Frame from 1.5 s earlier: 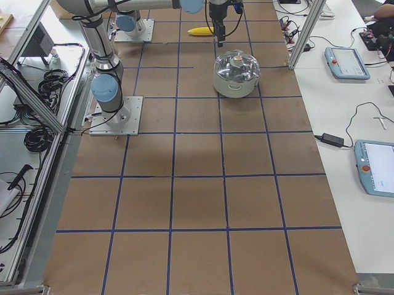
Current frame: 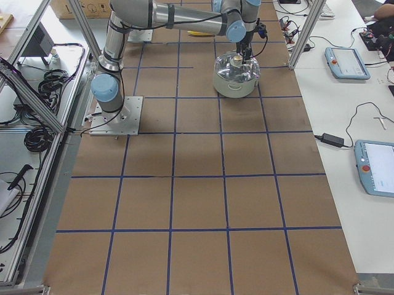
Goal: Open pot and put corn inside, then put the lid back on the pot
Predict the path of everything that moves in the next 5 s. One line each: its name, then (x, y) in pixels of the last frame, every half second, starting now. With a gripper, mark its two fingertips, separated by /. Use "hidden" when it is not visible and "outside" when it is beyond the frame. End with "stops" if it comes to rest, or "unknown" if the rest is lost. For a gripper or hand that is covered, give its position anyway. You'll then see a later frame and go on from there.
glass pot lid: (237, 65) (237, 65) (236, 65) (236, 63) (226, 57) (216, 51) (209, 49) (205, 51) stops
yellow corn cob: (201, 31) (201, 31) (201, 31) (201, 31) (201, 31) (201, 31) (201, 31) (201, 31) (210, 30) (220, 29) (229, 32)
robot's left gripper: outside outside outside outside outside outside (209, 10)/(208, 17) (207, 27)/(205, 34) (207, 31)/(206, 34) (215, 26)/(214, 30) (231, 35)/(230, 38)
robot's right gripper: (238, 54)/(243, 64) (237, 58)/(241, 67) (238, 58)/(241, 65) (236, 56)/(238, 62) (229, 42)/(232, 48) (216, 35)/(218, 42) (209, 39)/(210, 46) (205, 41)/(207, 47) stops

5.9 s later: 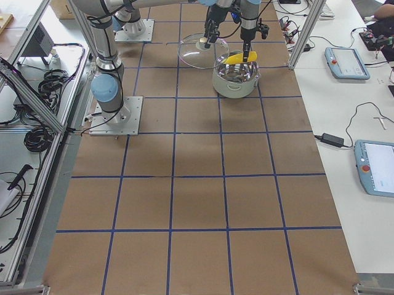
glass pot lid: (204, 51) (205, 52) (215, 54) (225, 56) (236, 59) (237, 61) (238, 63) stops
yellow corn cob: (240, 58) (236, 75) stops
robot's left gripper: (245, 58)/(245, 61) (243, 50)/(243, 59) (239, 25)/(237, 34) outside/(221, 3) outside outside outside outside outside outside outside
robot's right gripper: (205, 42)/(206, 48) (206, 43)/(208, 49) (213, 47)/(215, 53) (225, 47)/(227, 54) (237, 50)/(239, 56) (240, 55)/(243, 61) (239, 56)/(242, 62) stops

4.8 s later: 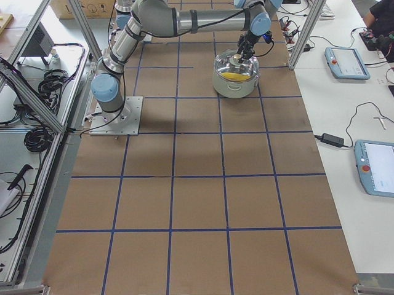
robot's right gripper: (237, 57)/(240, 63) (237, 58)/(240, 64) (237, 58)/(240, 64) (238, 58)/(241, 65) (237, 54)/(242, 65) (233, 38)/(238, 49) (219, 29)/(223, 39) (215, 31)/(218, 42) (215, 33)/(218, 45) (213, 37)/(216, 48) (214, 38)/(216, 49)

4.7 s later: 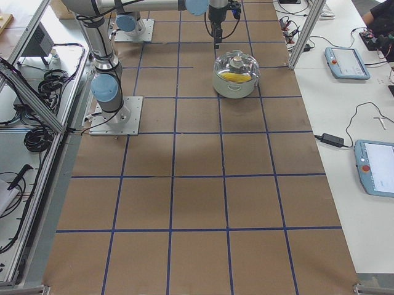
robot's right gripper: (214, 38)/(216, 49) (214, 38)/(216, 49) (214, 38)/(216, 49) (213, 38)/(216, 49) (213, 38)/(216, 49) (213, 38)/(216, 49) (213, 38)/(216, 49) (213, 38)/(216, 49) (213, 38)/(216, 49) (222, 37)/(224, 49) (238, 49)/(242, 60)

